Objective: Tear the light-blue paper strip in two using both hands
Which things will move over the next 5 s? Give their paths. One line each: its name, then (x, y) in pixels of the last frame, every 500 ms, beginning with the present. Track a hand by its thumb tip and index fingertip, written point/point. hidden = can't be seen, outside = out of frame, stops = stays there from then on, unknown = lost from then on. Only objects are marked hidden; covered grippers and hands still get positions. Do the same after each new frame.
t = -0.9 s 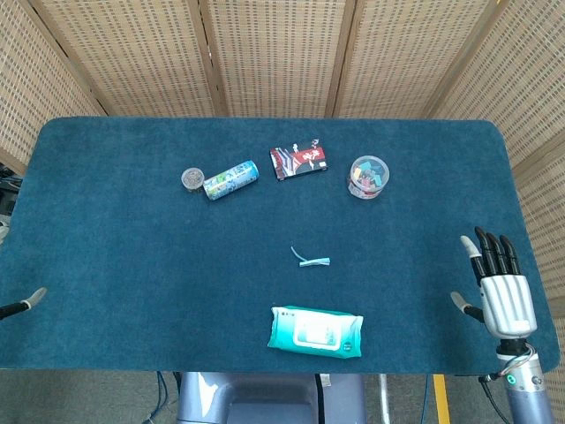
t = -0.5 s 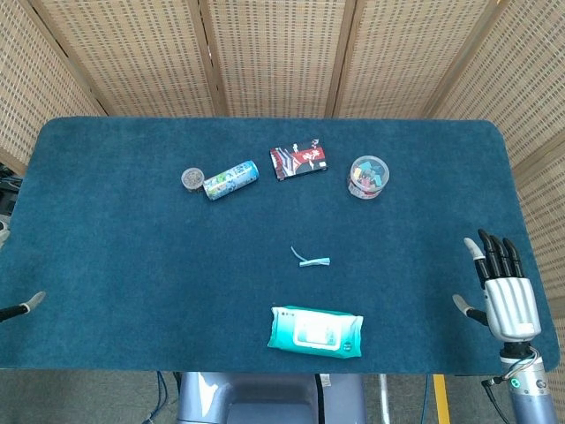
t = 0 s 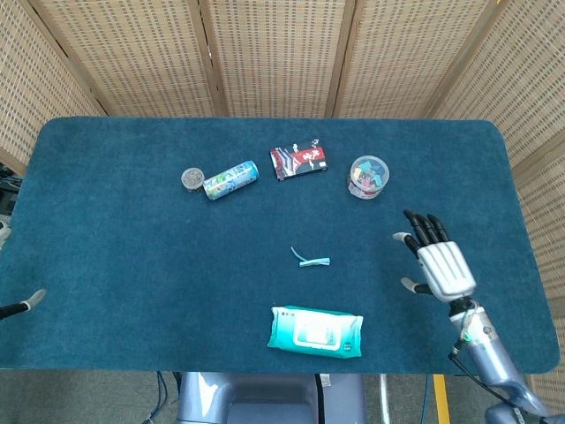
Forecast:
light-blue paper strip: (314, 262) (314, 262) (314, 262) (314, 262) (314, 262) (315, 264) (310, 266) (296, 256) (281, 253) (273, 252) (274, 251)
light-blue paper flap: (298, 255) (298, 255) (298, 255) (298, 255) (298, 255) (299, 258) (292, 261) (278, 250) (263, 246) (254, 246) (255, 245)
left robot hand: (44, 290)/(10, 229) (49, 291)/(17, 230) (50, 290)/(19, 229) (51, 291)/(21, 230) (52, 291)/(22, 230) (53, 292)/(24, 231) (59, 290)/(38, 227) (115, 242)/(124, 202) (194, 234)/(206, 203) (222, 240)/(231, 215) (235, 240)/(241, 224)
right robot hand: (403, 280)/(395, 236) (335, 267)/(328, 243) (327, 263)/(320, 250) (326, 265)/(320, 256) (325, 264)/(320, 257) (324, 264)/(321, 259) (320, 265)/(317, 260) (307, 255)/(305, 250) (294, 253)/(292, 247) (285, 252)/(284, 247) (286, 251)/(285, 245)

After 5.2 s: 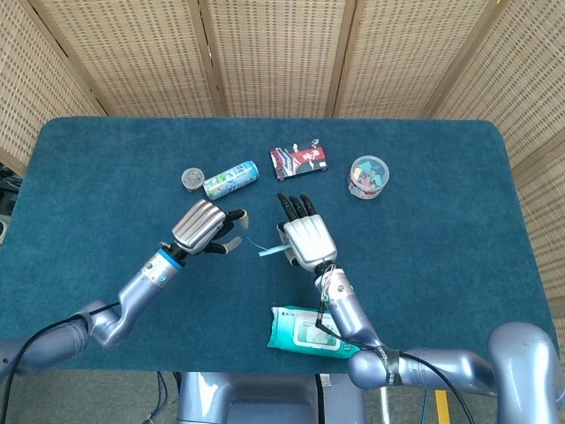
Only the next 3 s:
light-blue paper strip: (275, 250) (276, 246) (279, 246) (280, 246) (283, 244) (291, 240) (301, 237)
light-blue paper flap: (256, 245) (259, 241) (261, 238) (263, 238) (260, 234) (234, 229) (182, 233)
left robot hand: (240, 239)/(245, 227) (250, 239)/(252, 232) (254, 237)/(256, 233) (256, 237)/(258, 233) (253, 235)/(254, 231) (222, 230)/(223, 212) (161, 226)/(163, 172)
right robot hand: (287, 250)/(285, 245) (289, 246)/(287, 241) (291, 246)/(290, 240) (292, 246)/(290, 241) (295, 244)/(293, 239) (306, 241)/(303, 222) (322, 240)/(315, 189)

